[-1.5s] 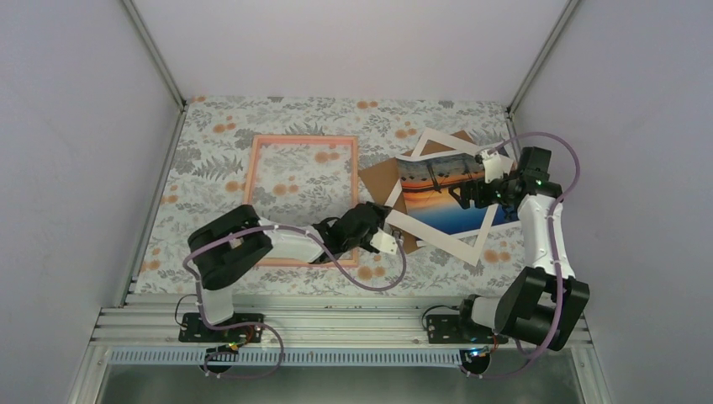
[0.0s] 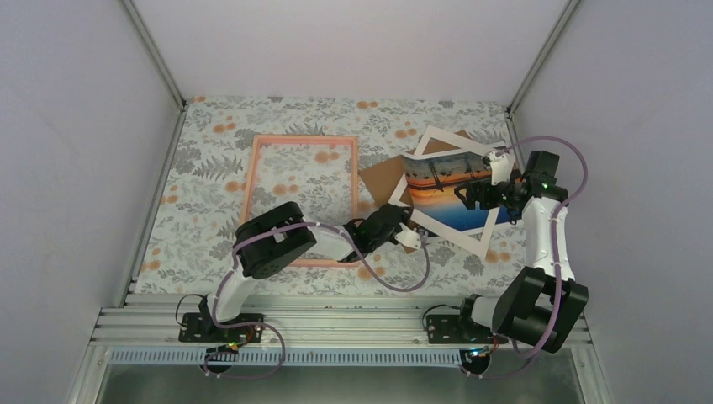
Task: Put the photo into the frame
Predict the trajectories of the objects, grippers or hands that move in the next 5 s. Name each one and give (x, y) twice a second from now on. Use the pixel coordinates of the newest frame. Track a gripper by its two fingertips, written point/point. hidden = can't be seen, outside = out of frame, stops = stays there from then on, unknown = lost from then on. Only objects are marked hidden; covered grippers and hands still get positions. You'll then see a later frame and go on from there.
white mat border: (451, 190) (439, 148) (427, 107) (352, 97) (317, 127) (307, 150) (302, 169) (302, 175) (300, 180) (300, 185) (301, 192)
robot's left gripper: (412, 209)/(410, 214) (412, 170)/(412, 171) (390, 101)/(390, 102) (312, 94)/(312, 95) (262, 123)/(262, 124) (251, 178)/(251, 179) (255, 209)/(256, 210) (255, 225)/(255, 226) (259, 231)/(259, 232) (259, 234)/(260, 235) (259, 238)/(259, 239)
robot's right gripper: (456, 190)/(482, 184) (466, 163)/(494, 154) (470, 148)/(502, 138) (468, 149)/(498, 139) (466, 149)/(494, 139) (465, 150)/(493, 141) stops

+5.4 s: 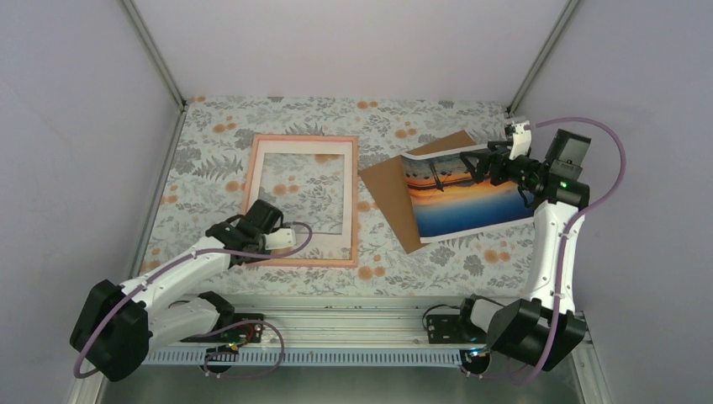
robot's left gripper: (259, 232)/(261, 241) (260, 228)/(263, 261) (232, 162)/(252, 187) (230, 129)/(254, 143) (235, 137)/(260, 149) (250, 125)/(274, 140) (302, 120)/(321, 140) (247, 185)/(257, 216) (243, 214)/(244, 246) (244, 215)/(244, 248) (311, 202)/(311, 236)

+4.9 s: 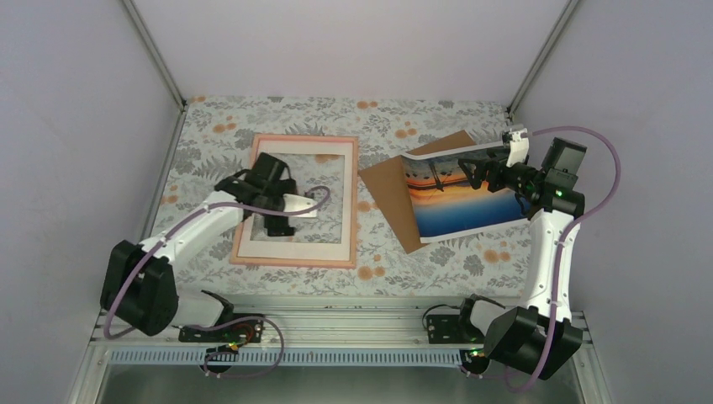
sunset photo: (466, 192) (466, 192) (466, 192) (466, 192) (466, 192) (466, 192) (447, 162) (410, 131) (352, 114) (293, 97) (281, 110)
robot's left gripper: (296, 195)/(295, 230) (341, 220)/(340, 252) (347, 214)/(350, 247) (387, 197)/(403, 220) (398, 207)/(418, 208) (412, 202)/(425, 197) (412, 182)/(412, 182) (370, 93)/(370, 93) (279, 53)/(280, 53) (259, 57)/(259, 58) (259, 53)/(259, 54)
robot's right gripper: (460, 160)/(488, 152) (460, 161)/(488, 153) (460, 164)/(488, 157) (461, 176)/(488, 172) (461, 176)/(489, 173) (461, 177)/(488, 173) (462, 175)/(490, 172) (468, 157)/(500, 149) stops

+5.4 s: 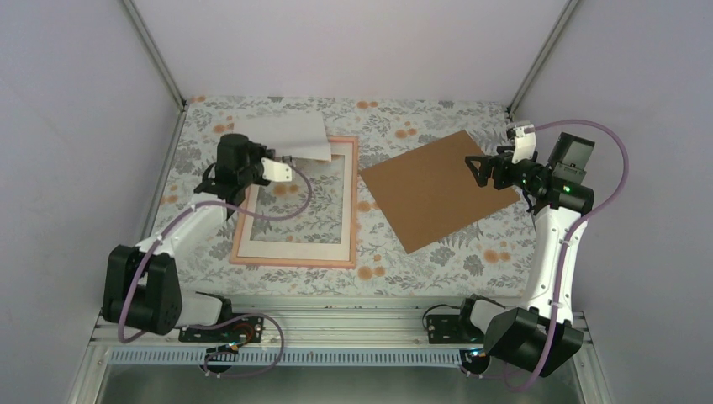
sunset photo: (286, 138) (295, 166) (297, 178) (296, 179) (295, 176) (295, 168) (297, 163) (300, 170) (300, 177) (300, 181) (300, 185)
robot's left gripper: (273, 151)/(273, 151) (285, 205)/(285, 206) (284, 216)/(284, 217) (285, 223)/(285, 224) (288, 215)/(288, 216) (289, 196)/(289, 197) (293, 185)/(293, 186) (291, 203)/(291, 204) (291, 210)/(291, 211) (291, 219)/(291, 220) (292, 221)/(292, 221)

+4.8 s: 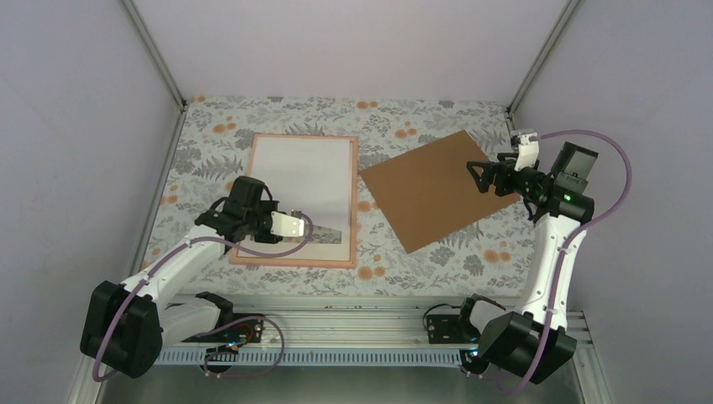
sunset photo: (300, 183) (300, 188) (300, 193) (299, 197) (299, 198) (299, 199) (299, 199) (297, 198) (288, 193) (283, 190) (283, 190)
brown backing board: (439, 190) (439, 190) (439, 190) (439, 190) (439, 190) (439, 190) (439, 190) (438, 190) (433, 193) (426, 198) (422, 202)
pink wooden picture frame: (299, 201) (299, 201) (299, 201) (299, 201) (299, 201) (299, 201) (299, 201) (297, 200) (287, 194) (282, 191) (282, 191)
robot's left gripper: (291, 220)/(291, 221) (291, 222)/(291, 223) (289, 217)/(289, 230) (290, 216)/(284, 252) (320, 182)/(322, 220) (378, 186)/(377, 222) (388, 209)/(401, 237) (373, 220)/(392, 240) (355, 204)/(378, 218) (354, 208)/(377, 217) (351, 212)/(376, 213)
robot's right gripper: (469, 164)/(499, 156) (470, 164)/(500, 157) (470, 164)/(499, 157) (470, 165)/(500, 158) (470, 169)/(498, 165) (476, 163)/(501, 167) (477, 156)/(499, 164) (480, 152)/(503, 160) (477, 161)/(500, 168) (467, 189)/(489, 194) (471, 196)/(494, 203)

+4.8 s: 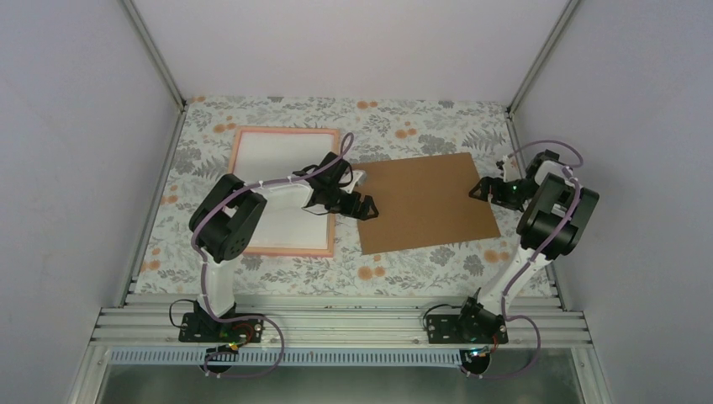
brown backing board: (421, 202) (422, 202) (424, 199) (403, 196) (384, 194) (384, 194) (387, 192) (388, 186) (388, 178) (385, 174) (378, 169)
robot's left gripper: (354, 210)/(377, 215) (356, 209)/(381, 206) (359, 204)/(382, 202) (340, 186)/(362, 186) (312, 186)/(335, 185) (305, 193)/(327, 189) (321, 188)/(336, 183) (341, 170)/(350, 167) (349, 170)/(349, 170) (338, 165)/(338, 165) (334, 163)/(334, 162)
robot's right gripper: (471, 194)/(493, 202) (471, 195)/(493, 203) (471, 194)/(491, 200) (453, 192)/(470, 197) (438, 193)/(453, 199) (438, 193)/(454, 199) (438, 193)/(454, 199) (442, 191)/(457, 198) (447, 179)/(465, 179) (416, 189)/(439, 158) (389, 208)/(402, 175)

